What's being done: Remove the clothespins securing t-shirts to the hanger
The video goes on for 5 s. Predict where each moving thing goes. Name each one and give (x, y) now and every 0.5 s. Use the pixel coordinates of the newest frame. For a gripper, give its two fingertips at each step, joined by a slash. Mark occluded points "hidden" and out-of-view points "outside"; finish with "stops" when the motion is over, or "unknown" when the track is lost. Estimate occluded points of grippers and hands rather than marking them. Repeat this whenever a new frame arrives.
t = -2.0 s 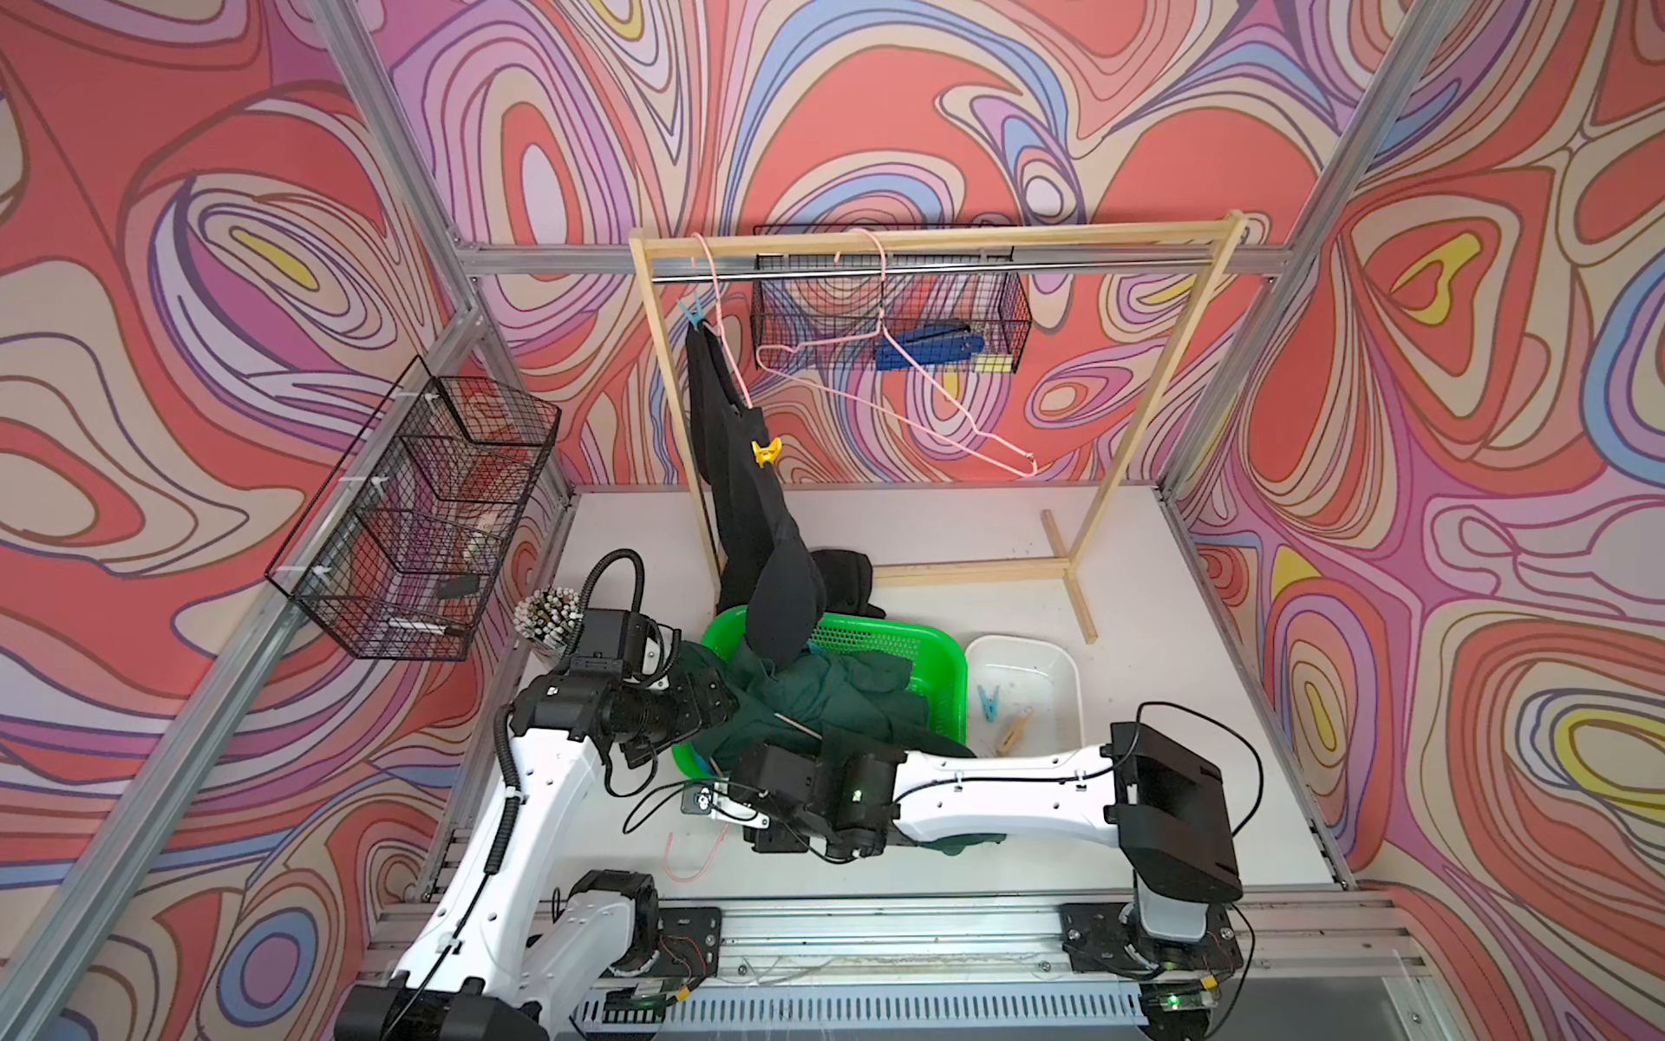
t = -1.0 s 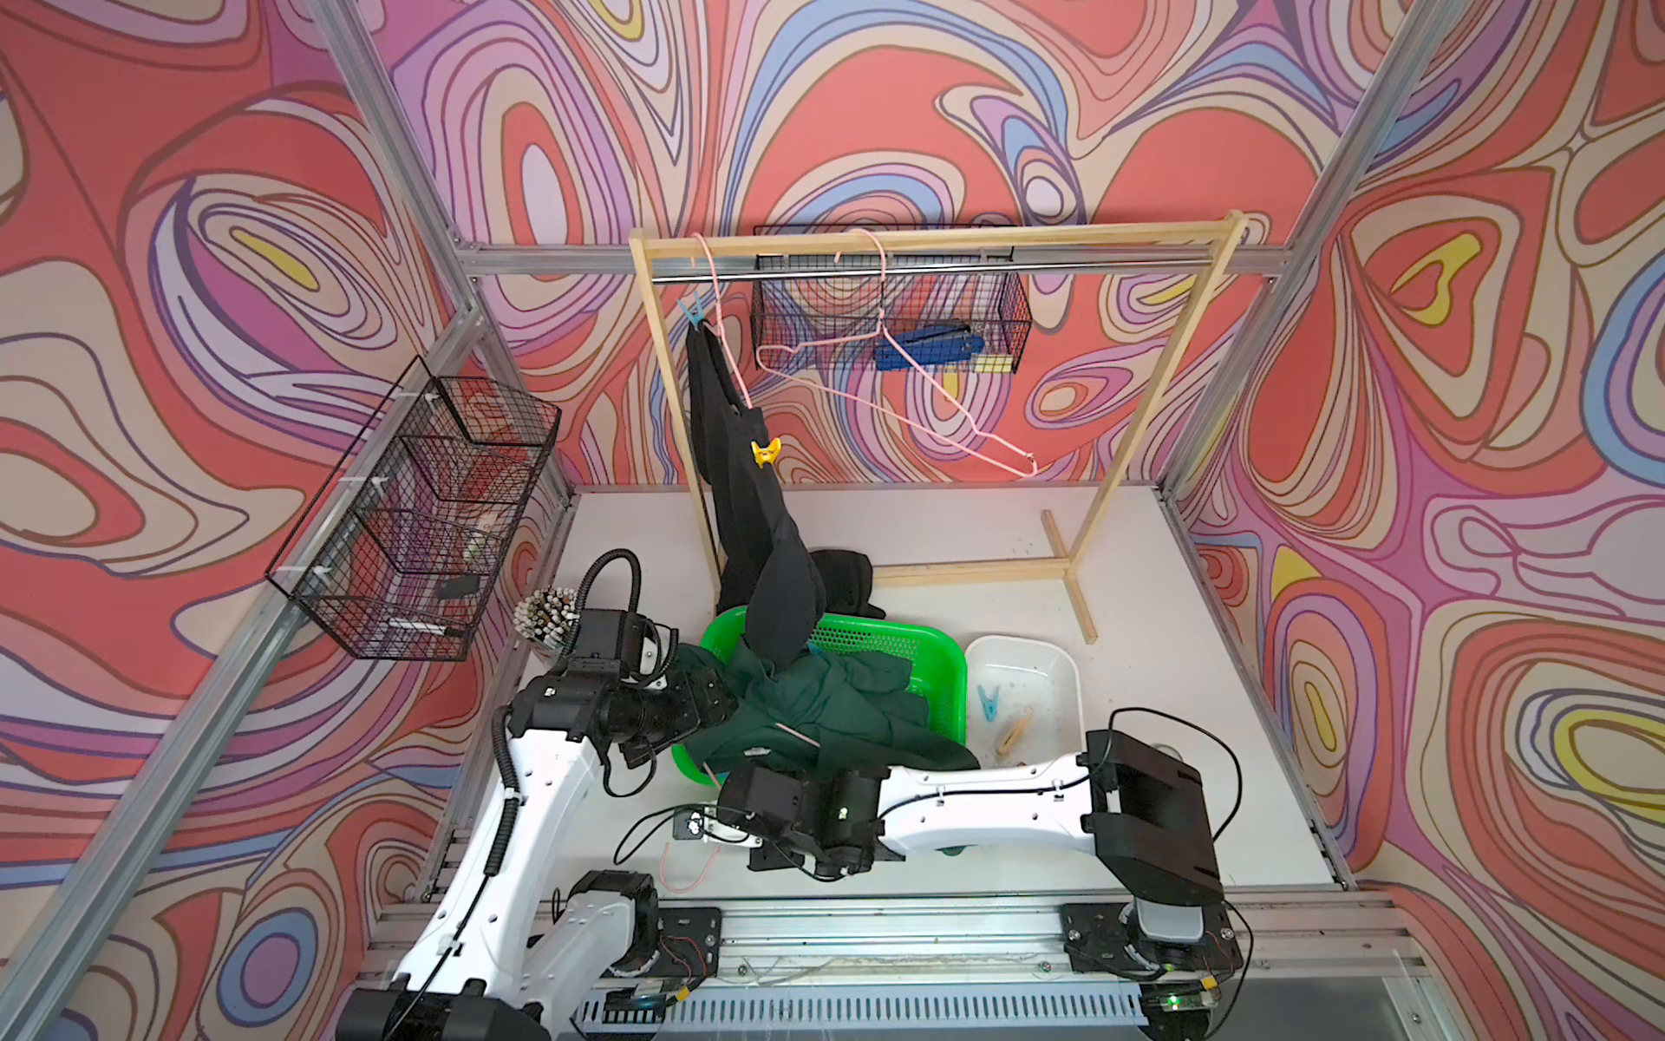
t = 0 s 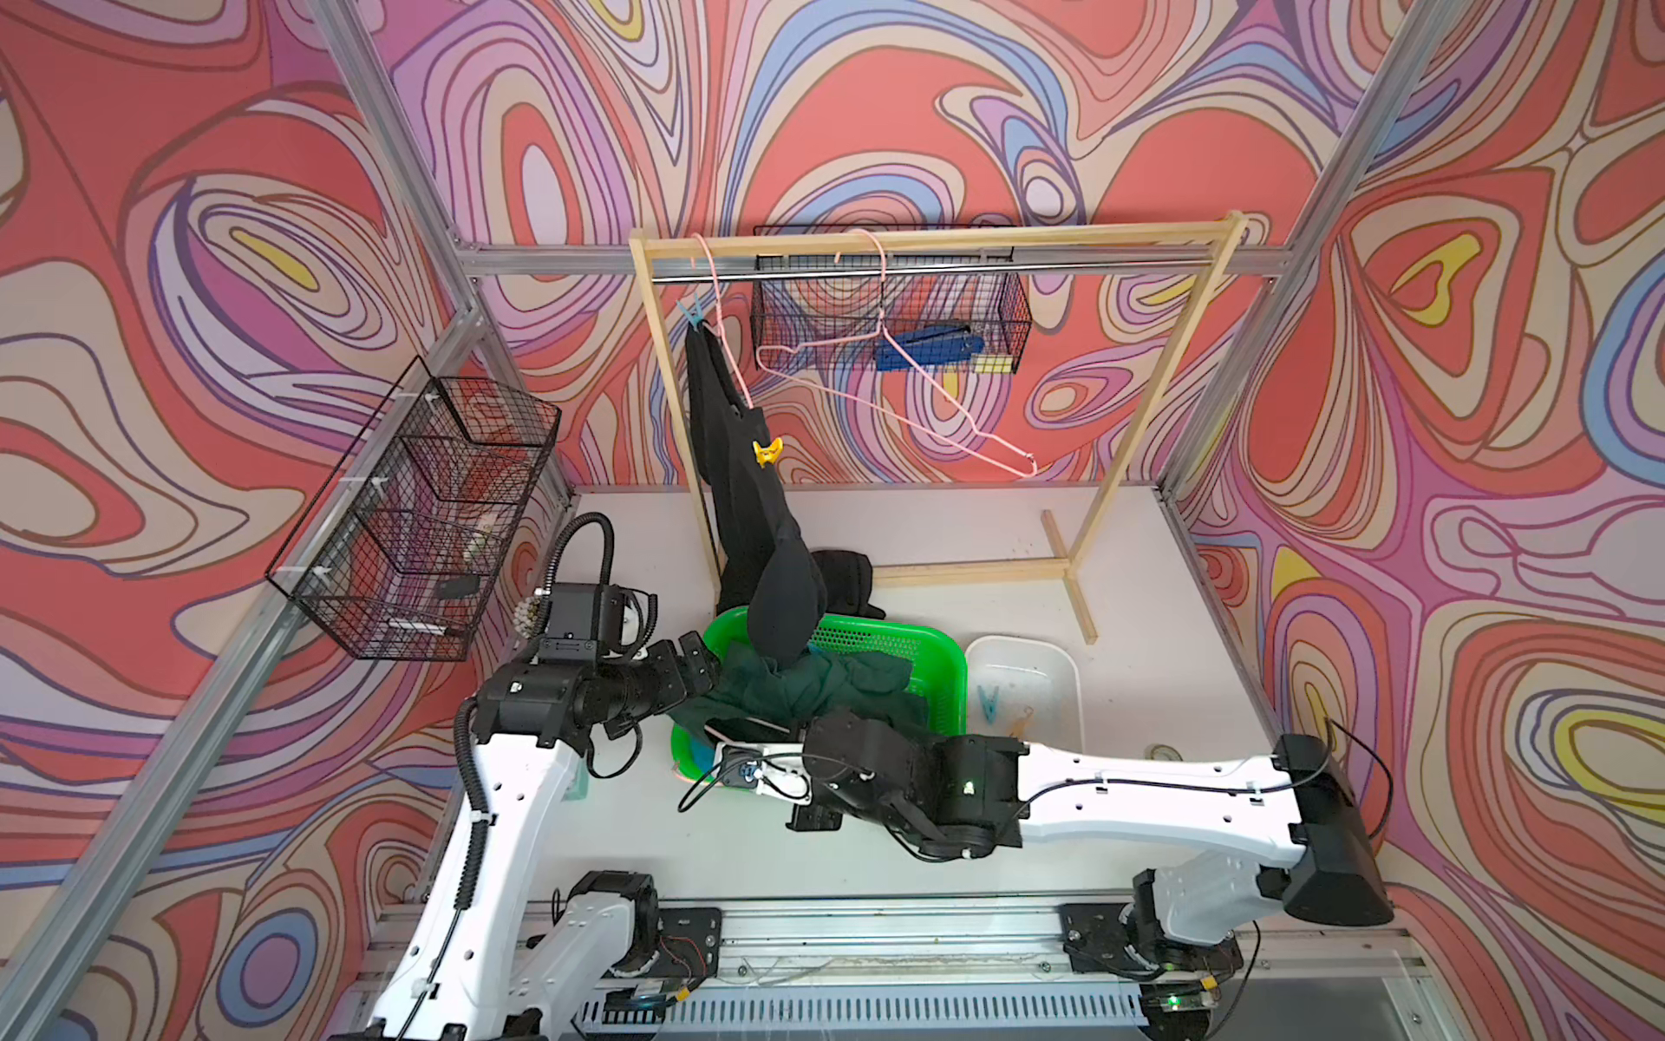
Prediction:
dark green t-shirt: (838, 731) (838, 737) (846, 740) (854, 744) (869, 744) (886, 744) (890, 744) (882, 773) stops
pink hanger: (781, 765) (812, 750) (828, 748) (845, 747) (865, 720) (886, 687) (879, 656) (791, 591) (807, 531) (981, 568) (1054, 596)
robot's left gripper: (655, 698)/(718, 664) (652, 685)/(715, 649) (670, 679)/(718, 642) (709, 645)/(711, 643) (717, 648)/(720, 645) (687, 629)/(689, 627) (702, 649)/(703, 648) (741, 682)/(746, 678) (709, 682)/(764, 656) (755, 654)/(823, 651) (860, 715)/(930, 753)
robot's right gripper: (758, 758)/(759, 754) (786, 744)/(787, 740) (811, 736)/(812, 732) (834, 741)/(835, 737) (870, 744)/(871, 740) (928, 722)/(930, 718) (916, 699)/(918, 695) (821, 644)/(823, 641) (826, 582)/(830, 578) (993, 585)/(997, 583) (1065, 606)/(1069, 604)

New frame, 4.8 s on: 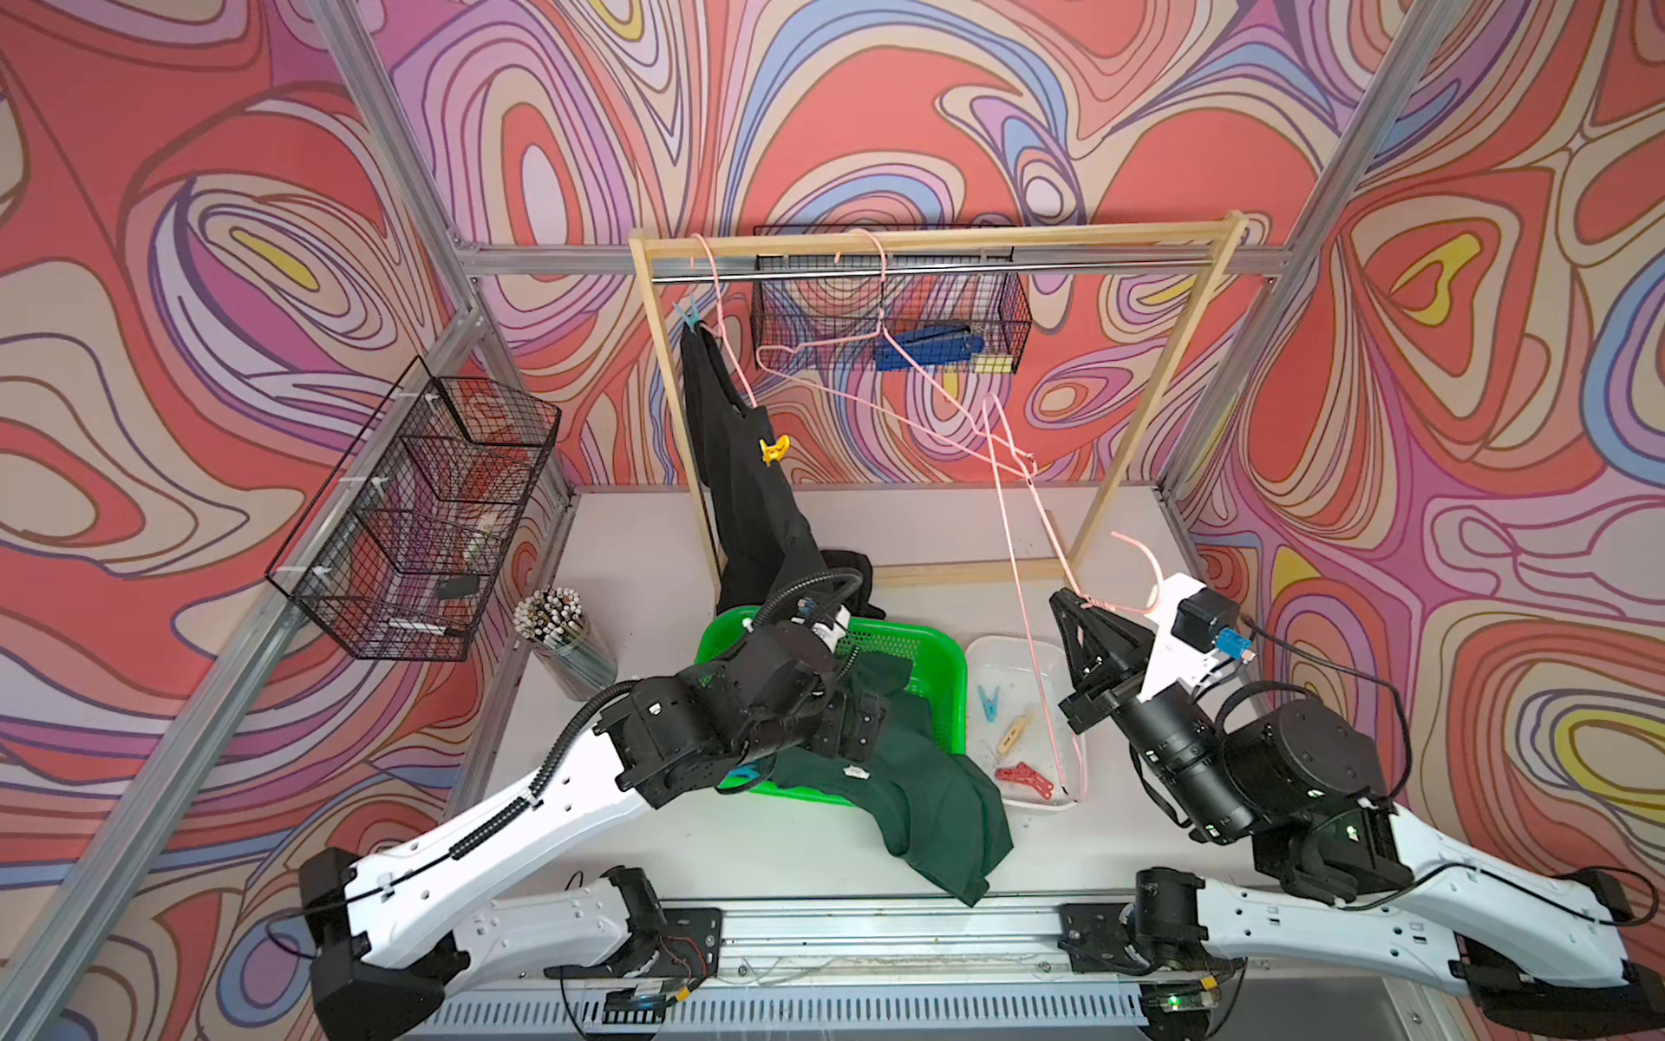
dark green t-shirt: (877, 768) (877, 768) (877, 768) (874, 768) (855, 747) (838, 731) stops
pink hanger: (1048, 588) (1063, 609) (1071, 617) (1073, 617) (1076, 621) (1075, 626) (1080, 624) (1098, 612) (1120, 575) (1123, 544) (1117, 545)
robot's left gripper: (816, 685)/(887, 708) (878, 786)/(943, 831) (888, 787)/(947, 826) (915, 775)/(916, 776) (840, 660)/(843, 660) (744, 641)/(747, 641) (735, 663)/(807, 673) (758, 662)/(830, 673) (852, 666)/(919, 683) (956, 696)/(997, 717) (1064, 752)/(1096, 776)
robot's right gripper: (1053, 596)/(1057, 595) (1075, 610)/(1078, 609) (1078, 613)/(1082, 612) (1082, 614)/(1086, 613) (1082, 617)/(1086, 616) (1085, 619)/(1088, 618) (1085, 620)/(1088, 619) (1097, 610)/(1100, 609) (1116, 569)/(1120, 569) (1112, 541)/(1116, 541) (1103, 541)/(1108, 541)

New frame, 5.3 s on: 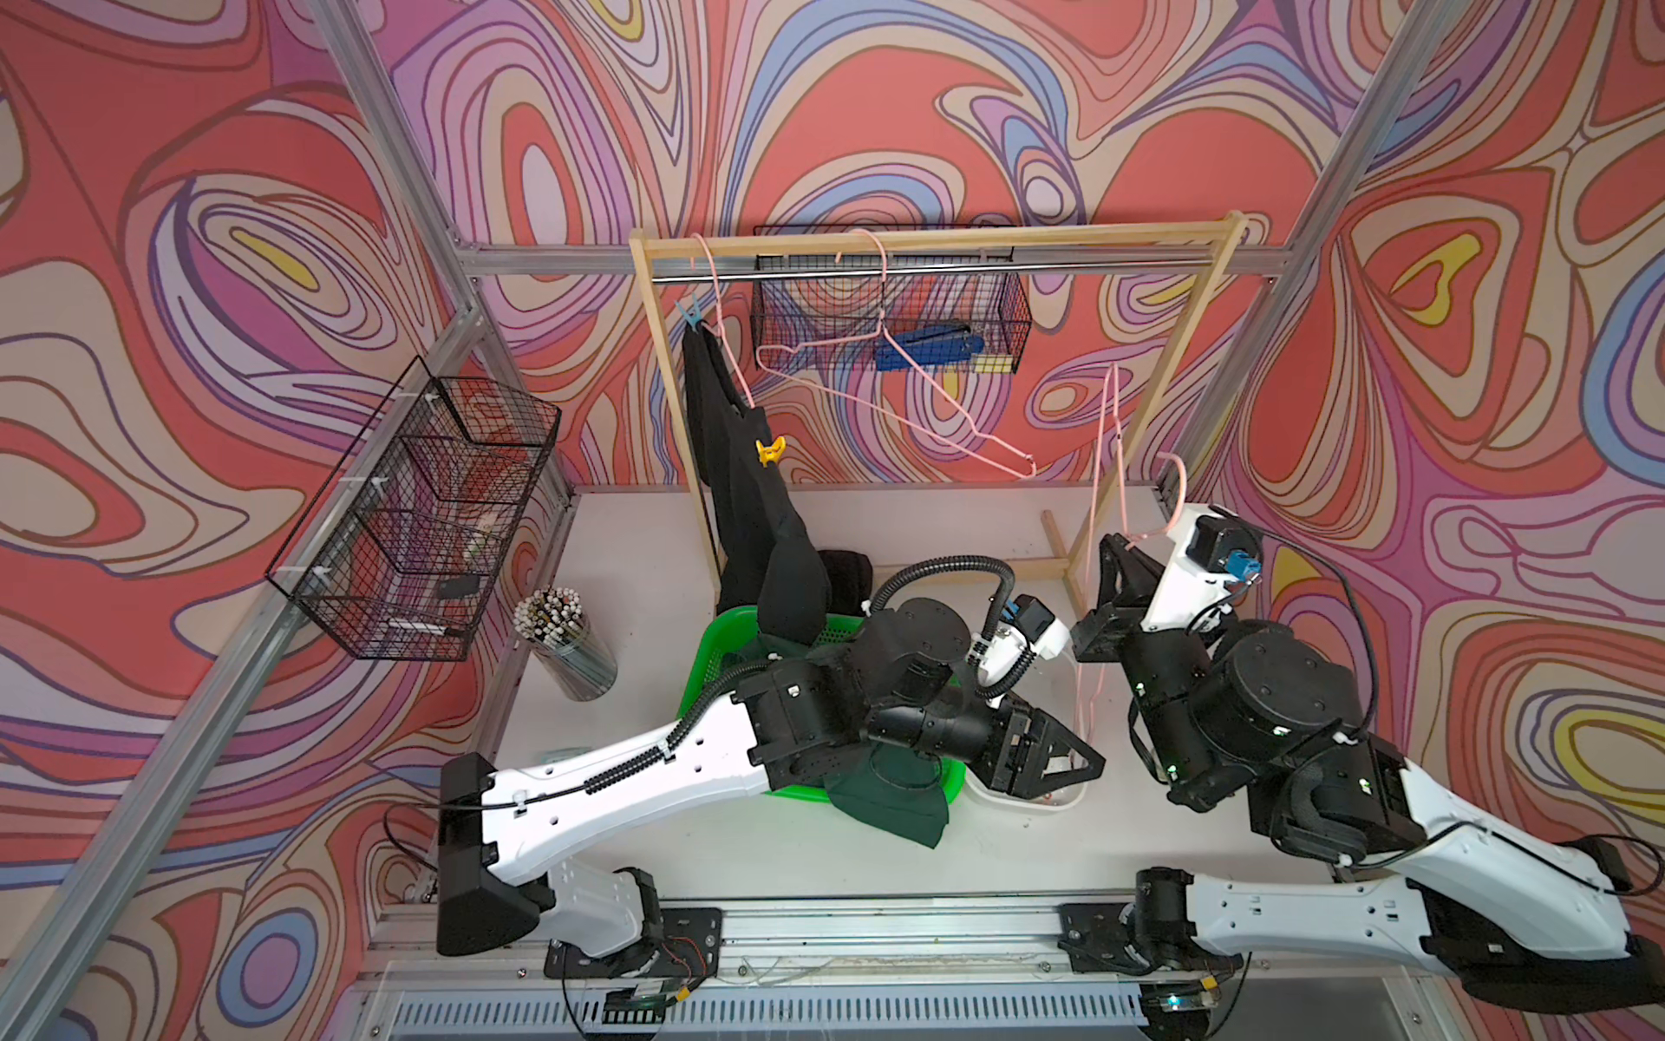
pink hanger: (1113, 547) (1106, 544) (1113, 512) (1121, 481) (1113, 422) (1074, 381) (1046, 365) (1029, 374) (1021, 392) (1019, 416) (1017, 440)
pink hanger: (731, 359) (731, 359) (731, 359) (731, 359) (731, 359) (731, 359) (731, 359) (731, 359) (730, 368) (728, 383) (726, 398)
yellow clothespin: (770, 450) (770, 450) (770, 450) (770, 450) (770, 450) (770, 450) (770, 451) (770, 452) (770, 465) (770, 486) (770, 507)
wooden clothes rack: (931, 411) (931, 411) (931, 411) (931, 411) (931, 411) (931, 411) (932, 411) (933, 411) (941, 423) (952, 442) (963, 461)
robot's left gripper: (1073, 749)/(1103, 771) (1095, 743)/(1110, 752) (1107, 736)/(1110, 737) (1106, 660)/(1108, 661) (1120, 569)/(1123, 570) (1105, 505)/(1107, 504) (1085, 439)/(1087, 438) (1082, 475)/(1086, 472) (1047, 501)/(1093, 477) (1018, 532)/(1073, 527) (980, 575)/(1042, 594)
robot's right gripper: (1105, 540)/(1109, 540) (1101, 540)/(1105, 540) (1106, 543)/(1149, 545) (1137, 569)/(1228, 577) (1155, 580)/(1246, 591) (1162, 585)/(1252, 596) (1147, 592)/(1240, 600) (1148, 590)/(1240, 597) (1143, 589)/(1237, 595) (1148, 602)/(1240, 611) (1090, 610)/(1187, 612)

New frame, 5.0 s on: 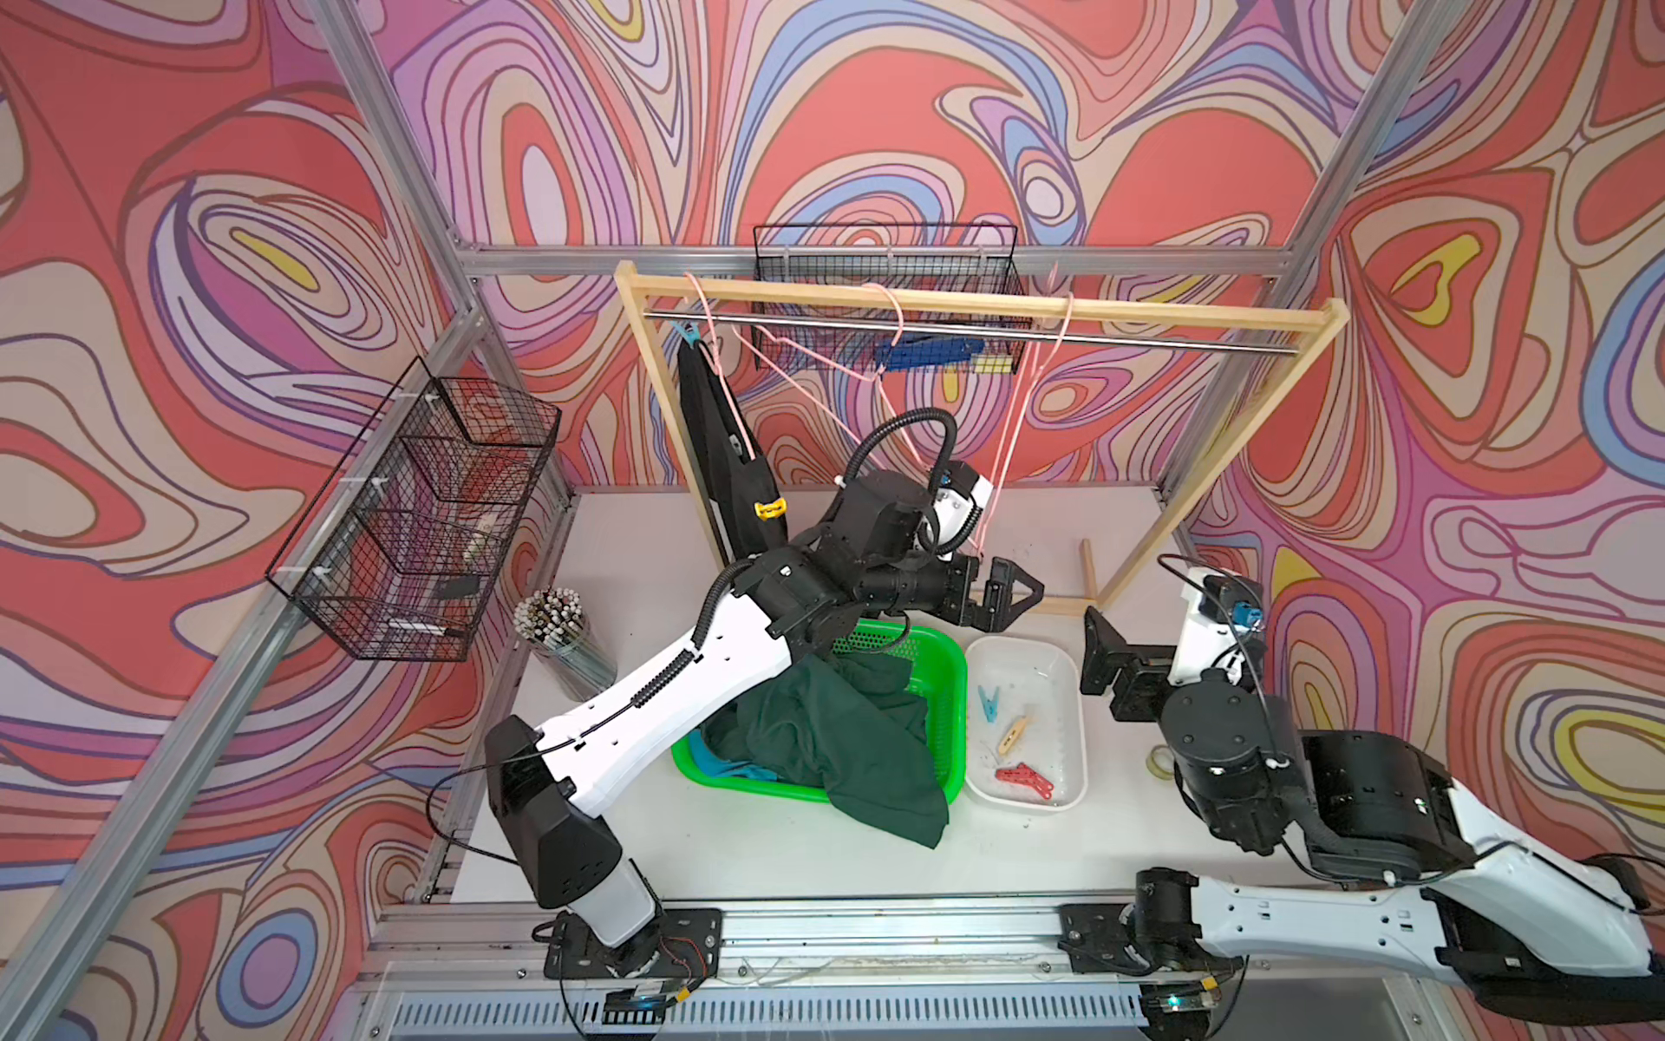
pink hanger: (1017, 440) (1007, 433) (1020, 415) (1030, 423) (1030, 444) (1029, 448) (1038, 434) (1061, 403) (1028, 419) stops
yellow clothespin: (770, 507) (775, 488) hidden hidden hidden (773, 477) (766, 468) stops
blue clothespin: (687, 331) (710, 327) (723, 325) (721, 325) (721, 325) (717, 325) (702, 322) stops
wooden clothes rack: (963, 461) (974, 464) (978, 461) (978, 461) (978, 461) (973, 457) (950, 440) (942, 429) stops
robot's left gripper: (980, 575)/(1042, 594) (940, 569)/(1006, 599) (915, 521)/(991, 551) (882, 523)/(957, 560) (815, 586)/(885, 626) (753, 646)/(823, 679) (725, 673)/(797, 696) (709, 672)/(784, 693) (683, 663)/(761, 682) stops
robot's right gripper: (1090, 610)/(1187, 612) (1036, 618)/(1129, 613) (1026, 613)/(1117, 609) (1038, 596)/(1120, 602) (1095, 577)/(1176, 594) (1153, 555)/(1234, 578) (1126, 514)/(1201, 525) (1127, 486)/(1203, 494) (1160, 515)/(1243, 531) (1172, 521)/(1254, 533) (1156, 452)/(1214, 458)

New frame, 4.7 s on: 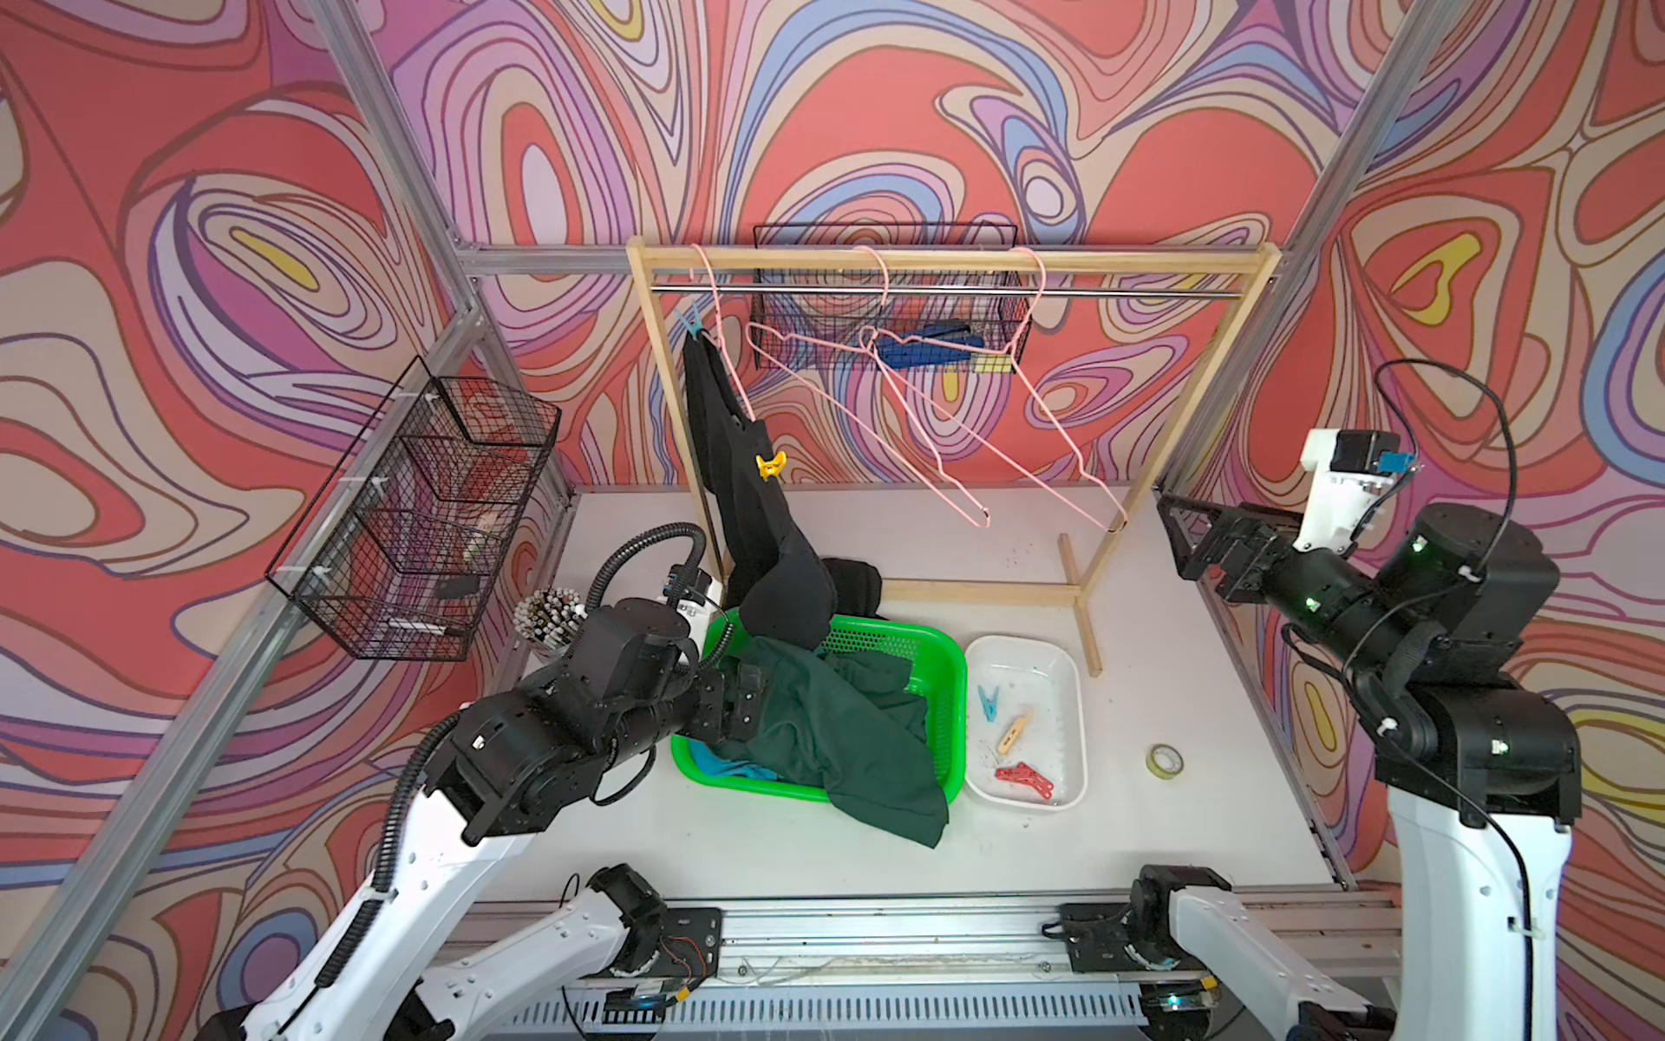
black t-shirt: (765, 515) (765, 515) (765, 515) (765, 515) (765, 515) (765, 515) (758, 509) (748, 501) (760, 488) (789, 486) (821, 524)
pink hanger: (731, 370) (731, 370) (731, 370) (731, 370) (731, 370) (731, 370) (722, 366) (710, 363) (732, 337) (783, 335) (812, 388)
yellow clothespin: (770, 463) (770, 463) (770, 463) (770, 463) (770, 463) (774, 463) (771, 453) (766, 440) (798, 422) (863, 429) (904, 473)
blue clothespin: (689, 320) (689, 320) (689, 320) (689, 320) (689, 320) (689, 320) (672, 324) (650, 329) (654, 299) (696, 288) (724, 345)
robot's left gripper: (692, 660)/(771, 677) (696, 663)/(774, 680) (700, 661)/(777, 677) (680, 672)/(753, 669) (676, 695)/(735, 672) (685, 696)/(739, 672) (693, 700)/(745, 677) (694, 700)/(745, 677) (695, 702)/(746, 678) (695, 701)/(746, 676) (686, 688)/(740, 663)
robot's right gripper: (1162, 498)/(1233, 508) (1153, 433)/(1205, 435) (925, 458)/(984, 429) (778, 519)/(846, 474) (762, 506)/(827, 478) (764, 514)/(794, 502) (770, 491)/(774, 489) (766, 479)/(770, 478) (798, 440)/(802, 439) (862, 460)/(866, 458) (902, 503)/(906, 501)

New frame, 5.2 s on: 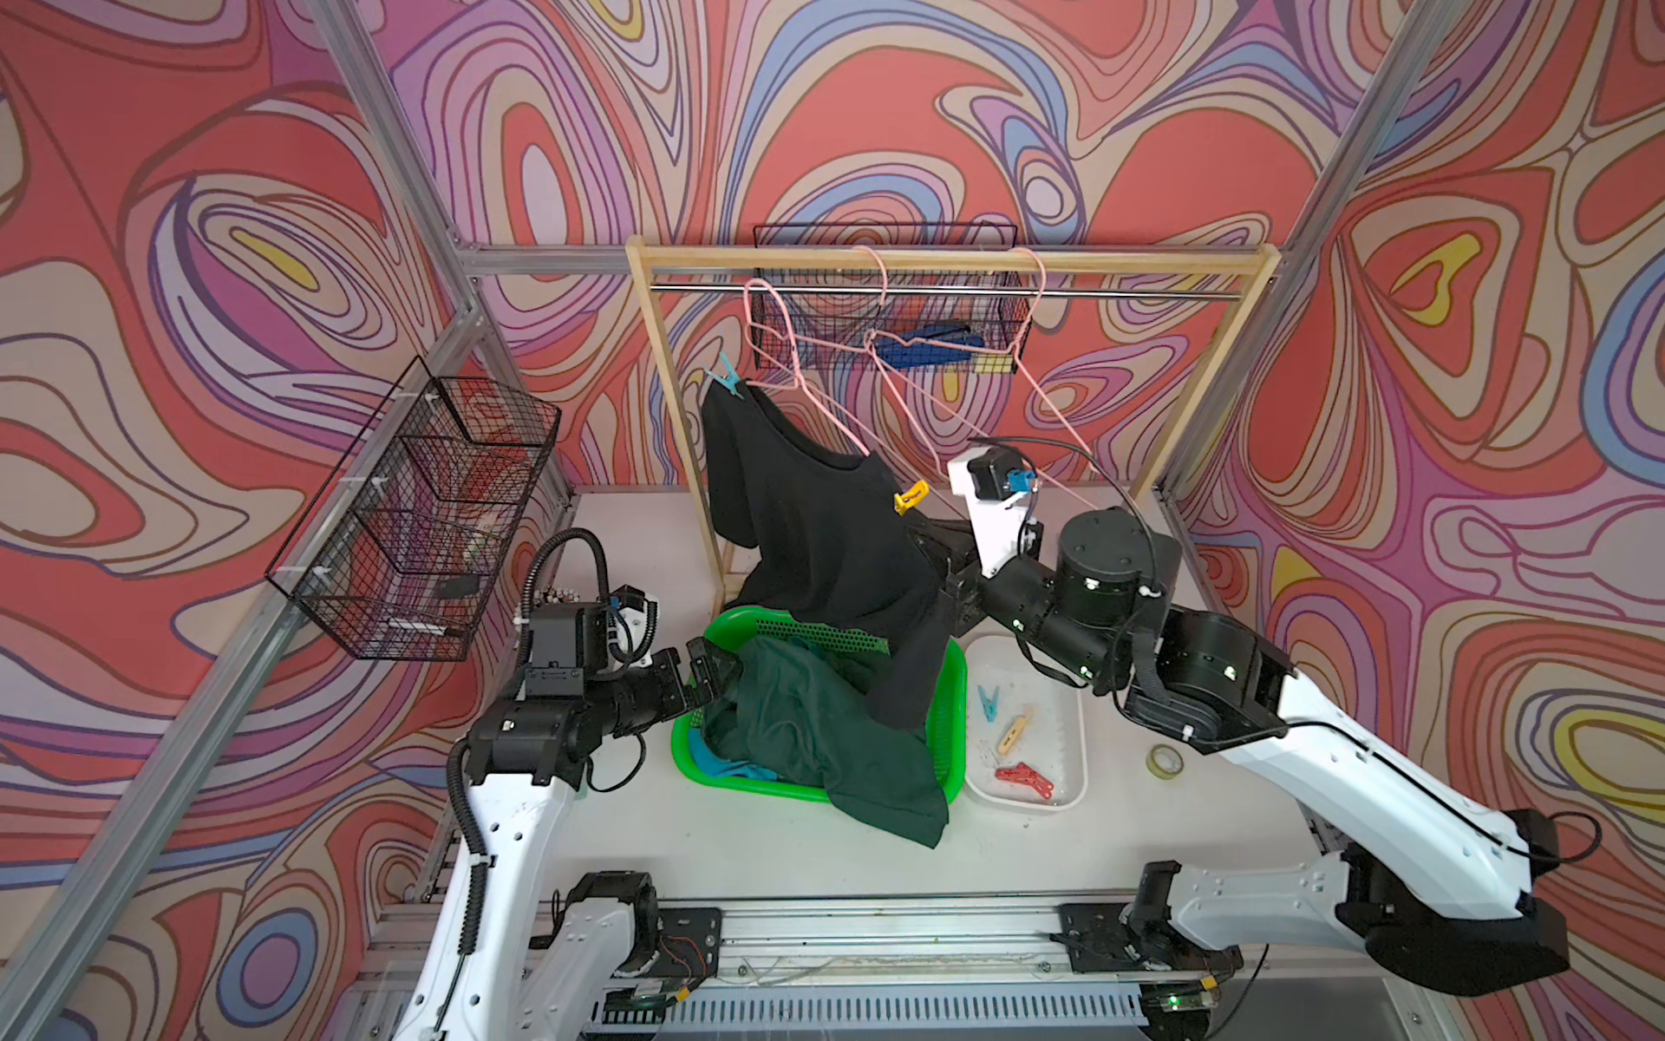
black t-shirt: (832, 547) (847, 498) (861, 449) (871, 424) (878, 416) (897, 479) (891, 560) (850, 630) (836, 656) (828, 673) (825, 682)
pink hanger: (814, 419) (850, 342) (886, 265) (919, 221) (951, 200) (938, 278) (894, 391) (829, 501) (805, 540) (799, 558) (794, 567)
yellow clothespin: (911, 494) (982, 464) (1054, 434) (1116, 412) (1172, 396) (1139, 441) (1064, 507) (973, 574) (938, 604) (922, 621) (911, 630)
blue clothespin: (726, 380) (721, 286) (717, 191) (723, 128) (736, 84) (752, 187) (741, 332) (695, 465) (684, 509) (686, 532) (687, 544)
robot's left gripper: (685, 688)/(738, 662) (681, 683)/(736, 655) (683, 695)/(737, 666) (687, 702)/(740, 673) (688, 702)/(740, 673) (687, 702)/(739, 673) (685, 701)/(738, 674) (678, 701)/(734, 676) (667, 691)/(726, 672) (675, 674)/(729, 661) (689, 627)/(731, 620)
robot's right gripper: (911, 527)/(914, 525) (1014, 524)/(1017, 521) (1035, 486)/(1038, 483) (1084, 418)/(1088, 413) (1123, 424)/(1126, 420) (1146, 469)/(1150, 466) (1036, 544)/(1039, 541) (968, 605)/(970, 602) (938, 638)/(940, 635) (919, 656)/(921, 653) (901, 666)/(903, 663)

